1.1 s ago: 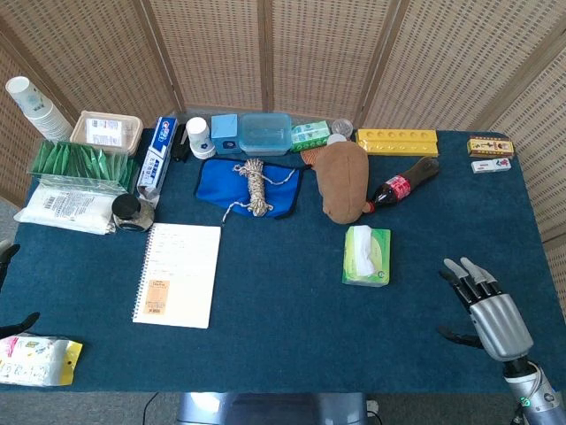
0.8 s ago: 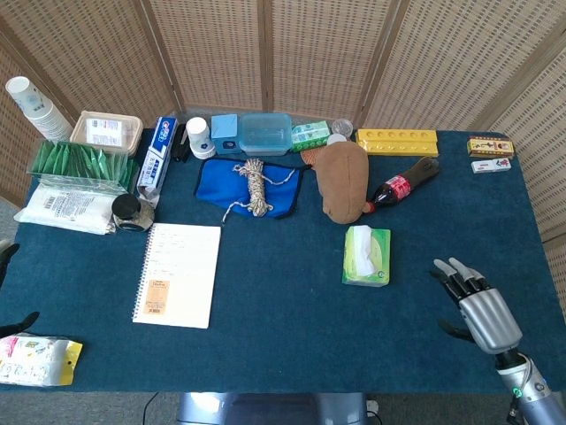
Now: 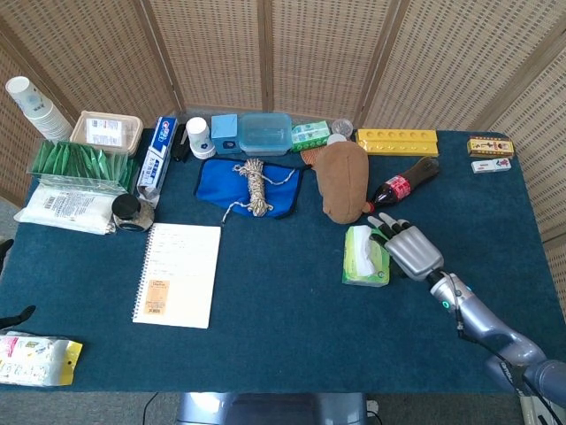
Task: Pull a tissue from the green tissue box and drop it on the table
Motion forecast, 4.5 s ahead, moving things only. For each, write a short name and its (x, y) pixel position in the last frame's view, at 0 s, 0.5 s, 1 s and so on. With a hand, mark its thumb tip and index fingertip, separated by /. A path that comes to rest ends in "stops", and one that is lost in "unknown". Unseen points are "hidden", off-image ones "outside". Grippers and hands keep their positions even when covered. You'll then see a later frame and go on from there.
white tissue: (363, 251) (363, 251) (362, 251) (365, 239) (356, 241) (329, 272) (304, 312) (297, 318) stops
right robot hand: (393, 267)/(371, 236) (369, 259)/(352, 239) (356, 260)/(348, 248) (363, 243)/(356, 231) (356, 241)/(351, 229) (330, 270)/(324, 258) (301, 310)/(292, 298) (294, 320)/(273, 294) (326, 305)/(297, 254) (364, 285)/(349, 228)

